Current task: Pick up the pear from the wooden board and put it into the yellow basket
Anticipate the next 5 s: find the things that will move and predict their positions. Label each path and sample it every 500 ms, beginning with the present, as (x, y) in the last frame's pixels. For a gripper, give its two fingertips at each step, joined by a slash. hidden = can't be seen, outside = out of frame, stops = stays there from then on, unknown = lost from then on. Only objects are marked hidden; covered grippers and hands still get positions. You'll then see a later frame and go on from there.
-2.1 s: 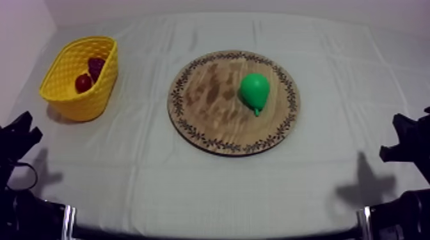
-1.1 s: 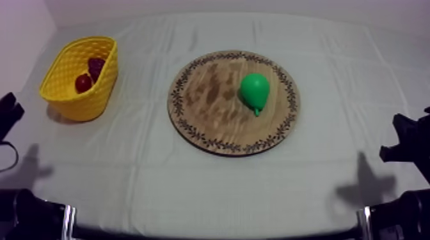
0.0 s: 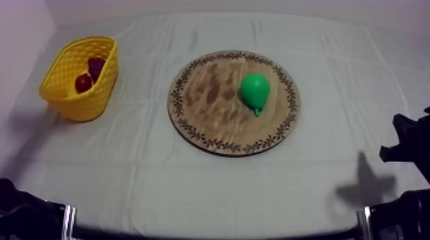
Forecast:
robot's left gripper: outside outside outside (248, 33)/(248, 33) (249, 50)/(255, 50) (220, 53)/(272, 58) (226, 63)/(274, 68) (230, 78)/(274, 83) (233, 88)/(274, 92) (235, 88)/(267, 92) (237, 81)/(265, 85)

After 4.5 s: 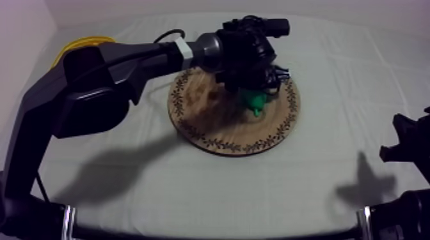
green pear: (254, 93) (252, 87) (228, 38) (136, 19) (108, 34) (79, 50) (68, 66) (82, 83) (83, 86) stops
robot's left gripper: (235, 88)/(267, 92) (237, 81)/(265, 85) (212, 36)/(245, 36) (132, 20)/(164, 18) (75, 23)/(103, 18) (56, 47)/(82, 43) (58, 60)/(84, 56) (51, 59)/(89, 50) (52, 42)/(72, 36) (40, 37)/(41, 37) (30, 81)/(30, 81)

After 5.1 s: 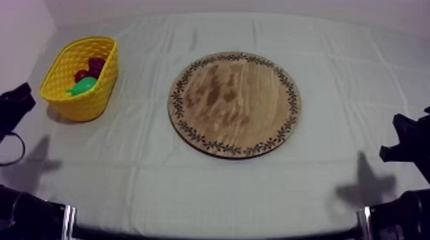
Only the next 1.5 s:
robot's left gripper: (30, 90)/(30, 90) (30, 109)/(30, 109) (30, 107)/(30, 107) (40, 114)/(40, 114)

